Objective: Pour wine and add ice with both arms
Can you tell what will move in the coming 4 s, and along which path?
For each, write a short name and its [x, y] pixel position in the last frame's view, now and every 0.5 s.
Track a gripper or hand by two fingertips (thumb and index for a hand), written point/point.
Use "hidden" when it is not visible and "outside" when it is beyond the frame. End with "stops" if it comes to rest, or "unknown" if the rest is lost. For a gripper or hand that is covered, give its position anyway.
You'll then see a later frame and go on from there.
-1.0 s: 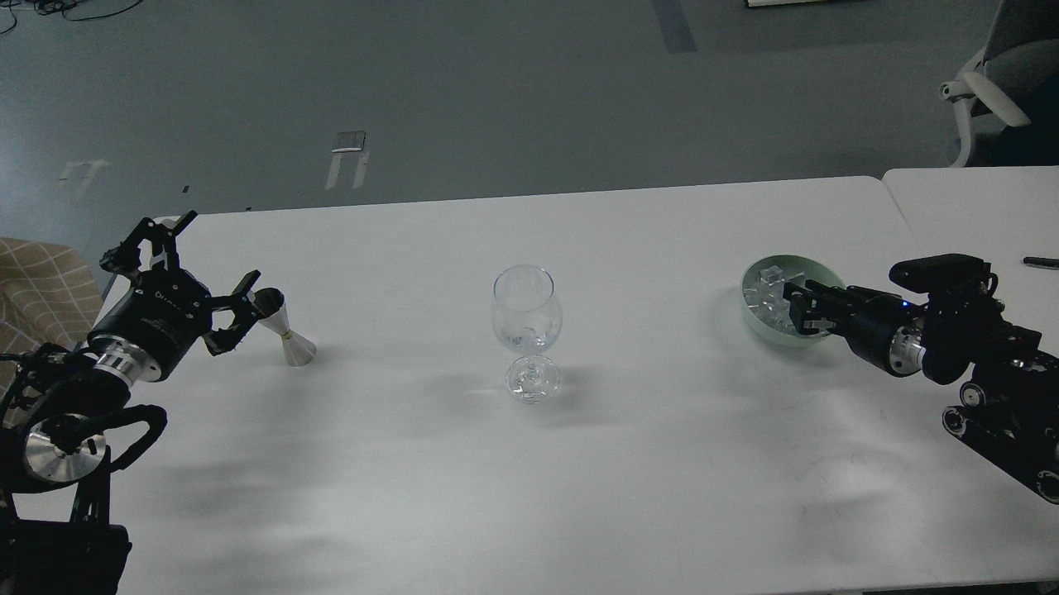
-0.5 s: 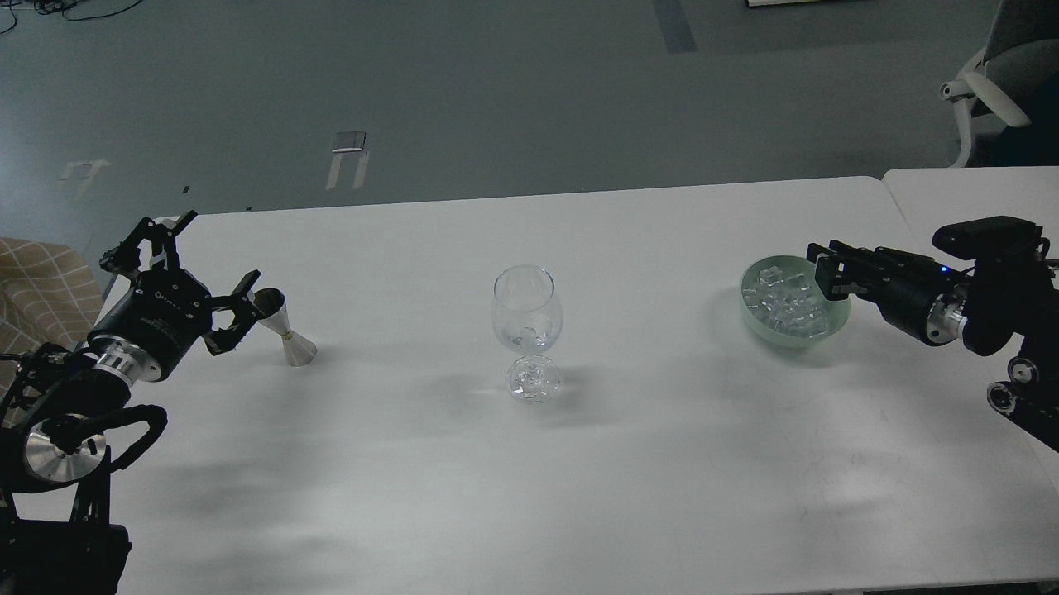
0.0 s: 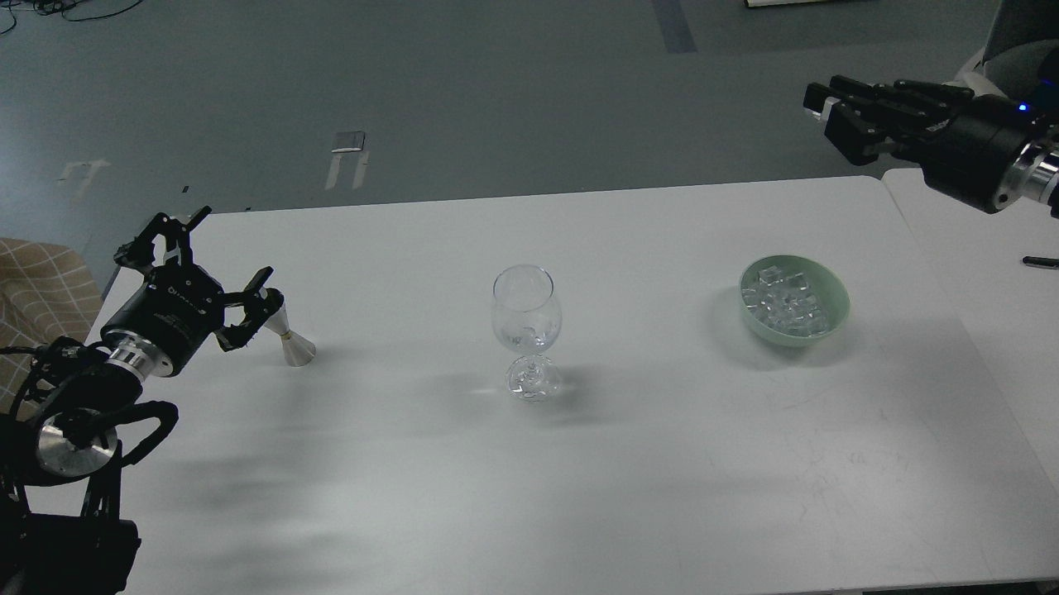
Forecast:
clear ice cube: [819, 109] [714, 155] [594, 240] [549, 260] [523, 273] [518, 282] [529, 331] stops
left robot hand: [270, 269]/[209, 208] [270, 265]/[209, 203] [271, 260]/[210, 199] [279, 262]/[220, 199] [280, 261]/[220, 197] [280, 260]/[220, 197] [278, 258]/[218, 195] [261, 227]/[199, 162] [239, 184]/[174, 115]
right robot hand: [831, 116]/[809, 99] [725, 158]/[701, 145] [604, 239]/[581, 232] [559, 257]/[536, 251] [533, 269]/[510, 261] [526, 276]/[505, 269] [518, 263]/[498, 255] [600, 143]/[614, 118] [699, 60]/[761, 6]
robot's left gripper: [207, 212]/[263, 267] [208, 207]/[264, 262] [207, 201]/[263, 258] [219, 203]/[274, 259] [218, 201]/[273, 258] [218, 201]/[272, 258] [216, 200]/[271, 257] [185, 163]/[242, 223] [170, 109]/[232, 171]
robot's right gripper: [805, 94]/[811, 91] [632, 154]/[637, 149] [571, 245]/[575, 240] [547, 258]/[552, 252] [522, 268]/[530, 260] [510, 282]/[527, 263] [503, 265]/[552, 224] outside/[675, 60] outside/[699, 57]

